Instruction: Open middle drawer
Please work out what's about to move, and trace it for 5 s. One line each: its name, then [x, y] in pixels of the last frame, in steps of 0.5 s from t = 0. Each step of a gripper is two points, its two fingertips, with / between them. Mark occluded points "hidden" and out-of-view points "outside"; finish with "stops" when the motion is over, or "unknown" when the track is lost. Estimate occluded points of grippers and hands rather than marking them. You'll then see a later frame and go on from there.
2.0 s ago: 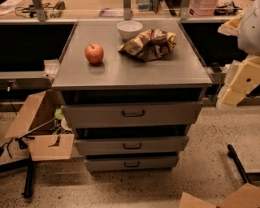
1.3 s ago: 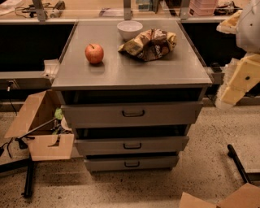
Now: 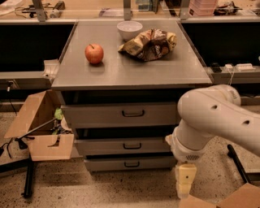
robot gripper: [166, 139]/[183, 197] [165, 144]/[180, 200] [158, 150]/[171, 199] [151, 151]/[164, 195] [150, 145]/[163, 187] [148, 140]/[162, 180] [148, 132]/[160, 170] [148, 133]/[156, 166] [148, 135]/[152, 162] [149, 138]/[151, 153] [149, 141]/[151, 154]

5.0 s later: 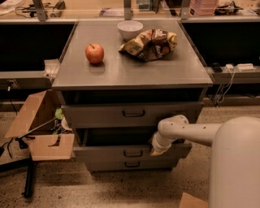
gray drawer with black handle: [132, 145] [132, 145] [132, 145] [132, 146] [132, 146] [132, 146] [132, 146] [133, 149] [133, 150] stops
robot gripper: [149, 141]/[151, 154] [149, 141]/[151, 155] [149, 142]/[151, 155] [149, 141]/[153, 159] [149, 138]/[155, 167] [150, 136]/[158, 171] [152, 141]/[161, 176] [154, 146]/[158, 170] [155, 149]/[156, 164] [155, 150]/[157, 165] [155, 152]/[157, 166]

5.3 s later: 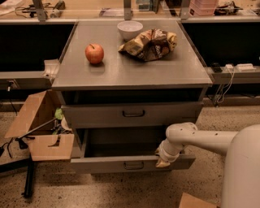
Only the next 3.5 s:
gray drawer with black handle: [133, 152] [133, 152] [133, 152] [133, 152] [133, 152] [133, 155] [133, 159] [134, 163]
robot gripper: [156, 152]/[157, 166] [156, 153]/[158, 171] [155, 146]/[164, 182] [155, 148]/[165, 186] [158, 153]/[169, 191] [158, 158]/[165, 185] [160, 165]/[164, 184] [162, 171]/[165, 186]

